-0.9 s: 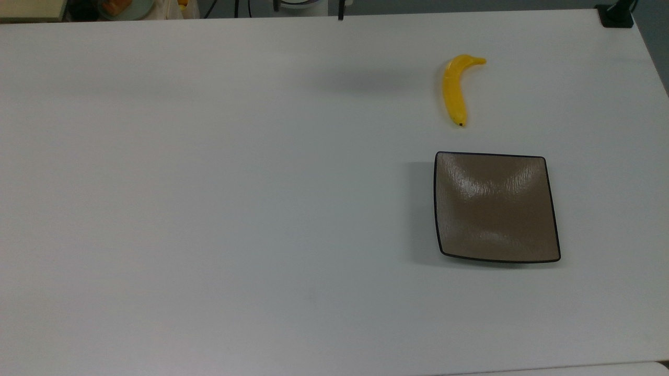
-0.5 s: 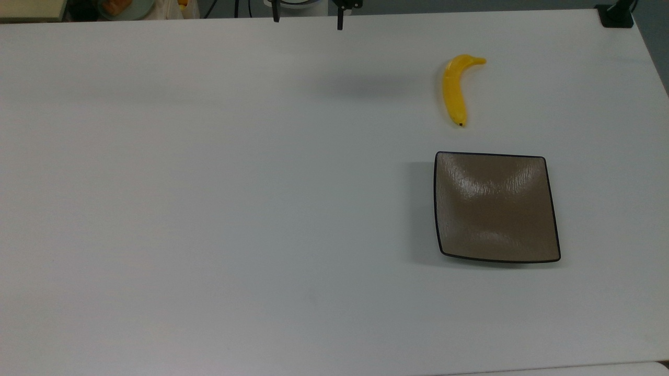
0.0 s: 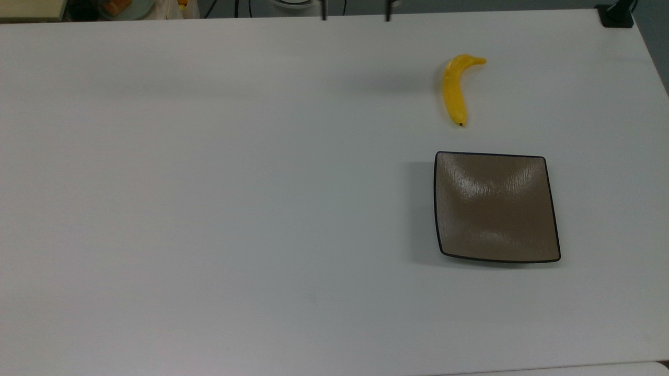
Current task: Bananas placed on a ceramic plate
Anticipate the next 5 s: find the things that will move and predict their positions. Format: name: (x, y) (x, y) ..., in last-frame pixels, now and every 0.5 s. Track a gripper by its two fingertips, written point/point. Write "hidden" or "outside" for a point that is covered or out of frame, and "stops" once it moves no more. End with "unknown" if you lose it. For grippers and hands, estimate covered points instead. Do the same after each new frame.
yellow banana: (456, 88) (456, 88) (456, 88) (456, 88) (456, 88) (456, 88) (455, 88) (457, 88) (455, 68) (440, 54) (448, 95)
gripper: (323, 18)/(380, 20) (425, 8)/(476, 0) (443, 40)/(490, 37) (435, 65)/(478, 62) (434, 86)/(474, 84) (435, 89)/(467, 86) (440, 91)/(459, 89) (445, 90)/(460, 88) (446, 74)/(462, 70) (419, 51)/(437, 46) (427, 95)/(446, 90)

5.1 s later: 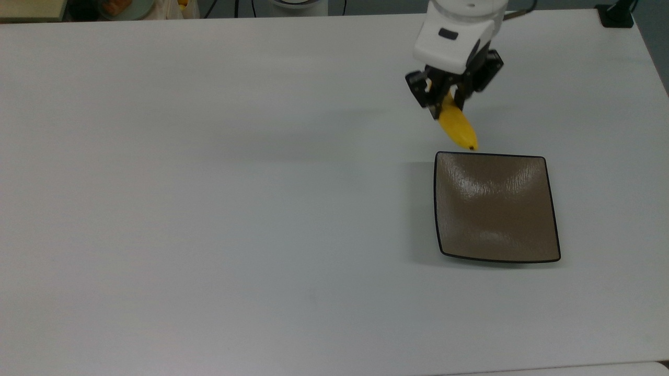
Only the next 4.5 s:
yellow banana: (453, 111) (470, 169) (484, 193) (493, 205) (491, 210) (488, 212) stops
gripper: (435, 113)/(454, 108) (454, 175)/(473, 169) (468, 200)/(487, 195) (478, 211)/(497, 206) (478, 216)/(496, 212) (475, 217)/(494, 213) (466, 217)/(503, 209) (453, 210)/(505, 201) (361, 101)/(418, 102) (292, 15)/(348, 24)

